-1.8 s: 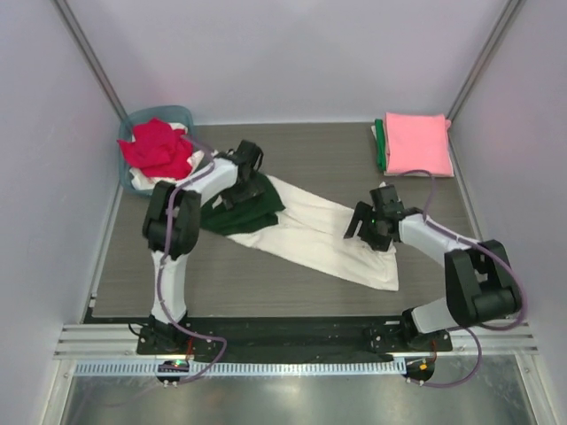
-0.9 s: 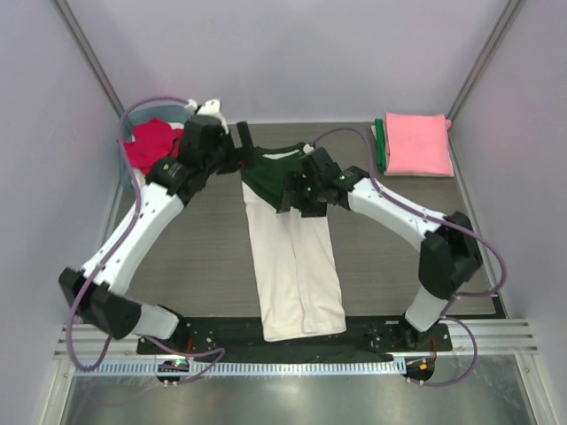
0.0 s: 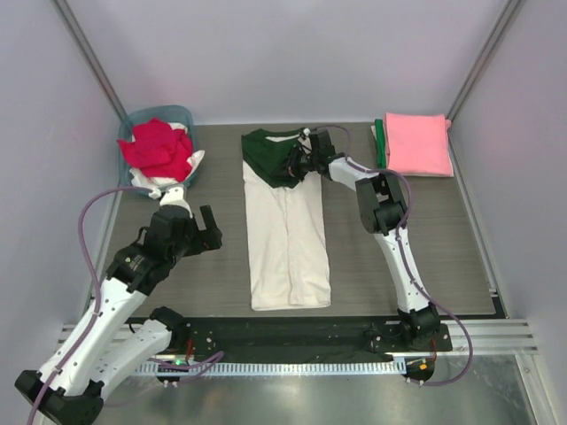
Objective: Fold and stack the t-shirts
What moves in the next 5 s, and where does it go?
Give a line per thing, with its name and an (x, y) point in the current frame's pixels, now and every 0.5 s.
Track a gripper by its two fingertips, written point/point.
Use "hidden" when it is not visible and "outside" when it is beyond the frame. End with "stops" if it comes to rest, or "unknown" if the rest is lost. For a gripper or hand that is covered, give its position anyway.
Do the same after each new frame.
white and green Charlie Brown t-shirt: (285, 220) (284, 213) (283, 212) (283, 212) (283, 212) (283, 211) (283, 199) (282, 183) (282, 180) stops
robot's left gripper: (189, 238)/(220, 232) (202, 248)/(229, 237) (220, 286)/(241, 272) (229, 295)/(245, 281) (238, 296)/(248, 286) (251, 294)/(251, 294) (250, 265)/(250, 265) (249, 213)/(249, 213) (247, 191)/(247, 191) (248, 188)/(248, 188) (241, 159)/(254, 151)
robot's right gripper: (271, 176)/(274, 179) (266, 148)/(278, 161) (313, 253)/(332, 261) (317, 290)/(331, 296) (324, 293)/(324, 293) (324, 293)/(325, 294) (325, 272)/(325, 272) (321, 210)/(321, 210) (318, 190)/(318, 190) (316, 186)/(316, 186) (304, 148)/(321, 155)

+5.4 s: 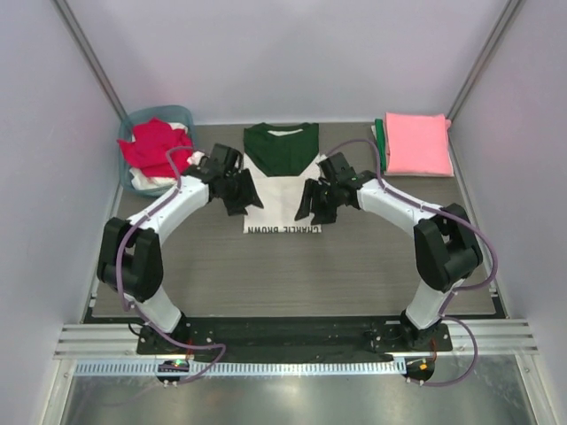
white and green Charlie Brown t-shirt: (282, 179) (282, 179) (282, 179) (282, 179) (282, 181) (283, 193) (283, 224) (283, 216) (286, 213) (286, 209) (286, 204)
robot's left gripper: (248, 212)/(261, 205) (240, 230)/(259, 221) (238, 238)/(253, 230) (242, 233)/(248, 229) (245, 228)/(246, 228) (244, 238)/(244, 238) (232, 261)/(232, 261) (235, 221)/(235, 221) (244, 179)/(244, 179) (247, 173)/(247, 173) (249, 162)/(249, 162)
robot's right gripper: (297, 218)/(312, 222) (308, 228)/(324, 234) (314, 229)/(321, 232) (317, 231)/(317, 231) (316, 231)/(317, 231) (322, 240)/(323, 241) (323, 263)/(323, 263) (325, 217)/(326, 217) (332, 190)/(332, 190) (328, 181)/(329, 181) (326, 173)/(327, 173)

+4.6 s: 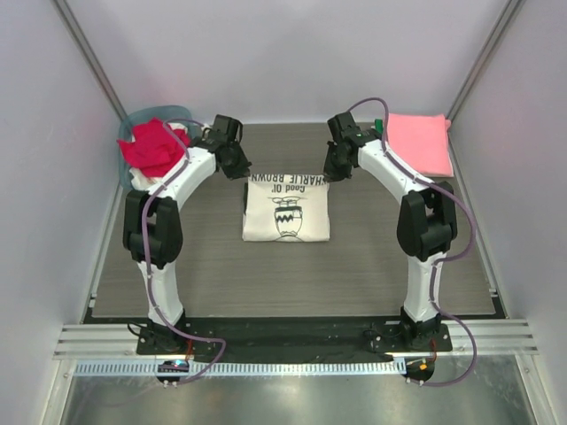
white and green Charlie Brown t-shirt: (286, 208) (285, 202) (285, 202) (285, 203) (285, 204) (284, 206) (284, 206) (284, 206) (286, 207) (320, 195) (376, 165)
robot's left gripper: (248, 174)/(248, 174) (247, 161)/(250, 159) (233, 182)/(247, 175) (260, 222)/(268, 217) (252, 224)/(260, 222) (218, 213)/(231, 212) (192, 234)/(207, 231) (187, 241)/(202, 238) (186, 240)/(200, 237) stops
robot's right gripper: (328, 180)/(328, 180) (316, 165)/(337, 172) (310, 182)/(321, 187) (317, 223)/(318, 223) (318, 229)/(319, 229) (322, 220)/(345, 231) (320, 182)/(342, 192) (315, 180)/(330, 188) (319, 189)/(319, 189) (349, 162)/(350, 162) (387, 127)/(388, 127)

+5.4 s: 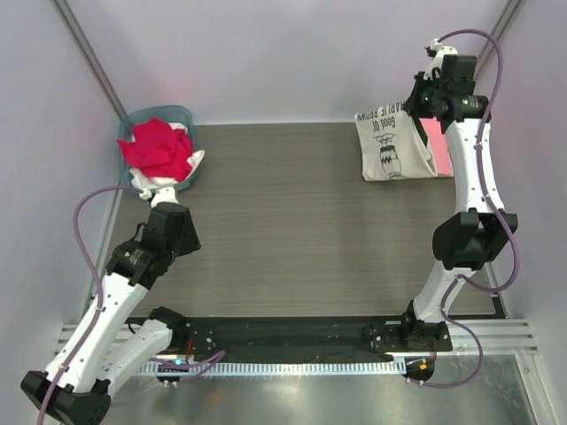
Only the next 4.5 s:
white and green Charlie Brown t-shirt: (395, 144) (399, 136) (407, 137) (414, 137) (415, 137) (415, 141) stops
robot's right gripper: (406, 107)/(407, 107) (414, 95)/(415, 95) (423, 96)/(424, 96) (443, 97)/(443, 97) (442, 104)/(443, 104) (433, 112)/(457, 122) (451, 70)/(476, 88) (313, 180)/(336, 186) (299, 267)/(325, 267) (306, 270)/(332, 270)

